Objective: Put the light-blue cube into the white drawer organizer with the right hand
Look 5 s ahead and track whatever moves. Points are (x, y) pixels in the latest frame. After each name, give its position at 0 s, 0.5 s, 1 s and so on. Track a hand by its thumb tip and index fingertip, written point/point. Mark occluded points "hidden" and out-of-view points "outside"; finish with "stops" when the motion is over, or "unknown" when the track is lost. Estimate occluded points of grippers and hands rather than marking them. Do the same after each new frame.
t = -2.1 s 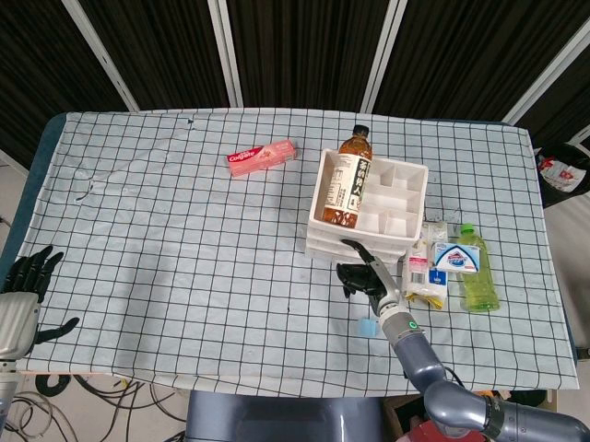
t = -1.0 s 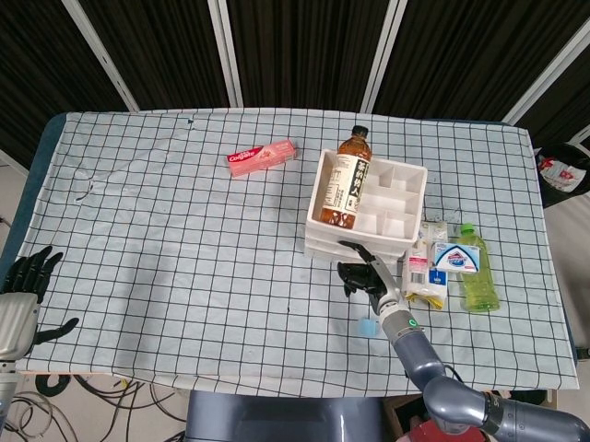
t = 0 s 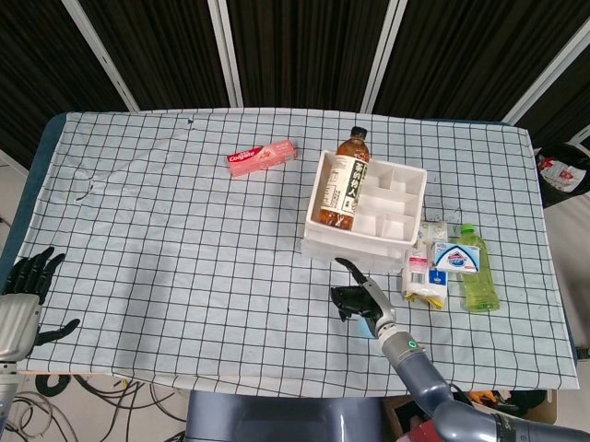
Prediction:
translucent plastic drawer: (358, 233) (358, 233) (358, 233) (357, 234) (356, 240) (354, 252) stops
right robot hand: (343, 320)/(336, 259) (350, 327)/(343, 264) (357, 300)/(360, 257) (369, 290)/(370, 255) (372, 290)/(366, 268) (369, 309)/(370, 273) (381, 334)/(394, 277) (420, 357)/(429, 299) (399, 363)/(400, 319) (372, 349)/(372, 314) (363, 343)/(365, 314)

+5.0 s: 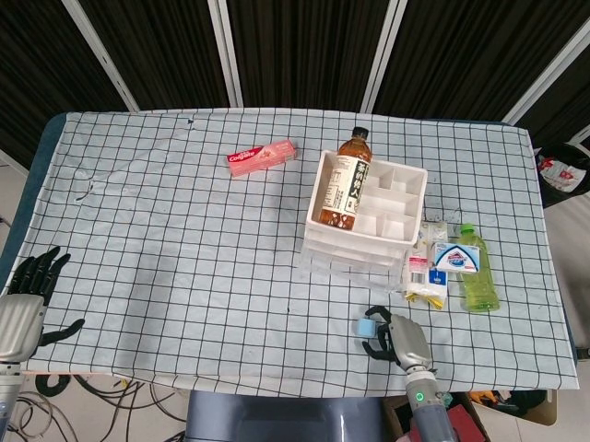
light-blue cube: (367, 328) (366, 328) (378, 325) (398, 304) (390, 273) (378, 259) (371, 256) (371, 257) (371, 257) (372, 251) hidden
translucent plastic drawer: (354, 252) (354, 252) (354, 252) (354, 252) (354, 252) (354, 252) (354, 252) (354, 252) (354, 252) (356, 244) (358, 231)
right robot hand: (363, 343)/(365, 314) (362, 337)/(364, 318) (375, 335)/(377, 315) (396, 315)/(399, 292) (387, 283)/(391, 262) (377, 274)/(385, 242) (373, 285)/(384, 261) (361, 312)/(369, 318) (326, 320)/(335, 327) (311, 292)/(320, 299) (319, 271)/(327, 279)

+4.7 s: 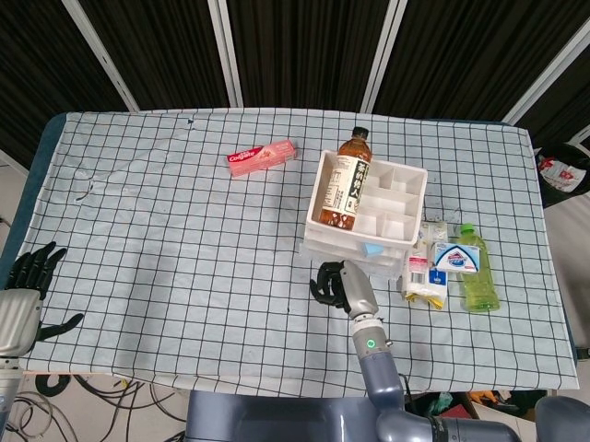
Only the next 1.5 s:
translucent plastic drawer: (357, 239) (359, 226) (360, 222) (360, 221)
right robot hand: (312, 281)/(320, 287) (325, 265)/(332, 273) (333, 260)/(341, 268) (349, 285)/(358, 294)

